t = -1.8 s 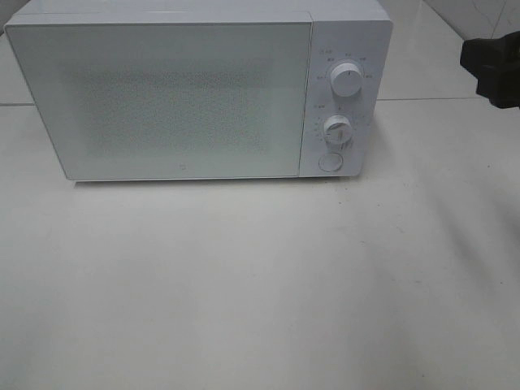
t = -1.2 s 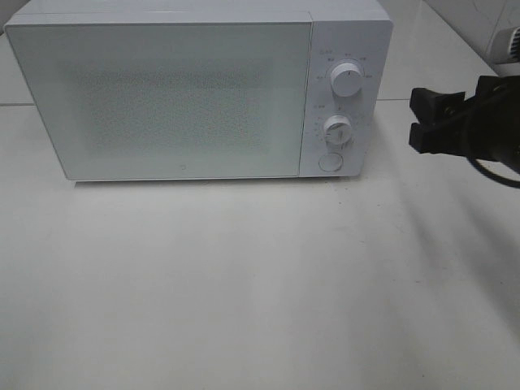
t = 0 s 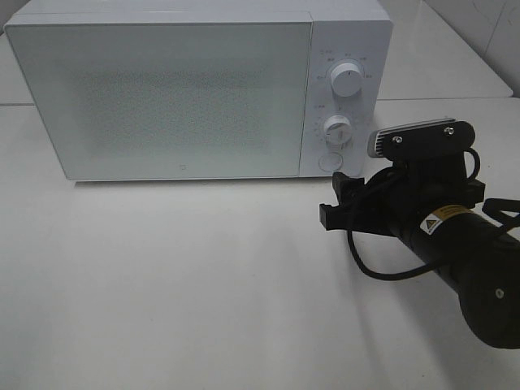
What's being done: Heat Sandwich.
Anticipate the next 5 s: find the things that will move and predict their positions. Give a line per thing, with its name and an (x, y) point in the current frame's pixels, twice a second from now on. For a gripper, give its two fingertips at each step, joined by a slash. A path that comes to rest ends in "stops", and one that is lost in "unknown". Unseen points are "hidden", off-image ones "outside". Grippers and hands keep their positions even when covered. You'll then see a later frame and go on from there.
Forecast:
white microwave door: (171, 101) (171, 101) (171, 101) (171, 101) (171, 101) (171, 101) (171, 101) (171, 101) (166, 115) (128, 152) (93, 174)
black robot gripper: (335, 180)/(341, 175) (343, 178)/(348, 178) (352, 177)/(355, 181) (356, 174)/(357, 182) (343, 164)/(344, 171) (331, 159)/(332, 166) (327, 159)/(328, 166) stops

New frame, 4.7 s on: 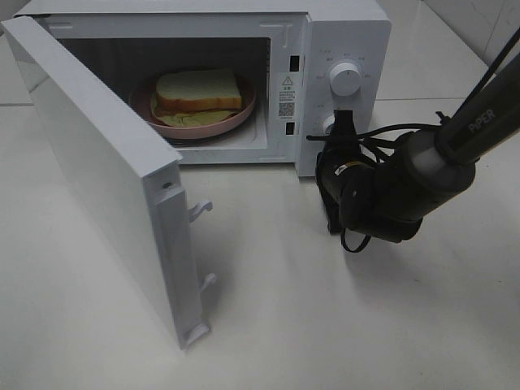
white microwave door: (106, 167) (84, 179) stops
black robot gripper: (324, 157)/(325, 164) (324, 157)/(325, 164) (328, 160)/(329, 168) (331, 165)/(332, 172) (327, 174)/(330, 180) (320, 179)/(325, 184) (323, 184)/(328, 188) (334, 189)/(338, 194) (340, 183)/(345, 204) (338, 166)/(347, 219) (334, 151)/(347, 235)

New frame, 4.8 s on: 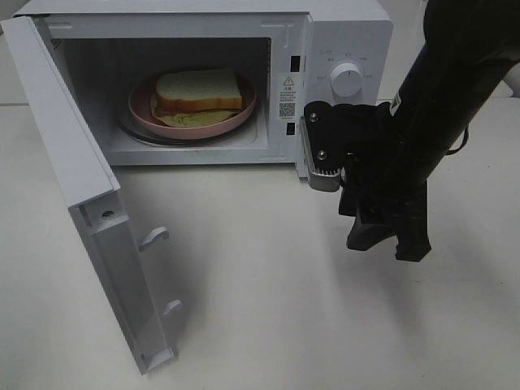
black robot gripper: (336, 154)/(348, 230) (328, 140)/(342, 230) (300, 103)/(320, 181) (261, 85)/(281, 154) (231, 90)/(244, 146) (210, 91)/(220, 139) (198, 91)/(205, 134) (199, 105)/(203, 131) (202, 119)/(203, 129) (204, 121)/(205, 129) (207, 125)/(208, 133)

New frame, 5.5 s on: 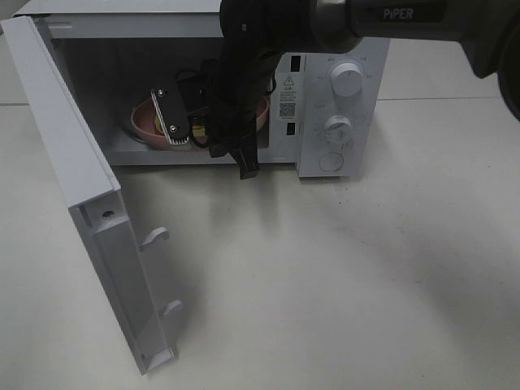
pink plate: (200, 119) (195, 121) (196, 132) (221, 132) (245, 132) (287, 146) (350, 155) (423, 147) (504, 138) hidden hidden
sandwich: (204, 110) (200, 113) (201, 124) (225, 123) (249, 123) (293, 136) (358, 145) (430, 140) (505, 132) hidden hidden
black robot gripper: (211, 132)/(214, 141) (219, 132)/(222, 141) (232, 141)/(235, 150) (265, 145)/(269, 155) (299, 149)/(303, 159) (357, 166)/(361, 178) (431, 178)/(436, 190) (479, 173)/(484, 185) outside outside outside

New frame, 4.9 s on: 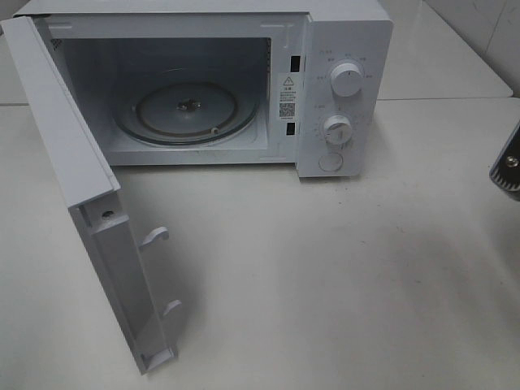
black robot gripper: outside outside (518, 198)/(518, 208) (518, 210)/(518, 220) (518, 233)/(518, 243) (510, 250)/(505, 260) (509, 251)/(498, 264) (510, 249)/(492, 265) (518, 234)/(480, 262) (518, 215)/(494, 246) (518, 199)/(510, 234)

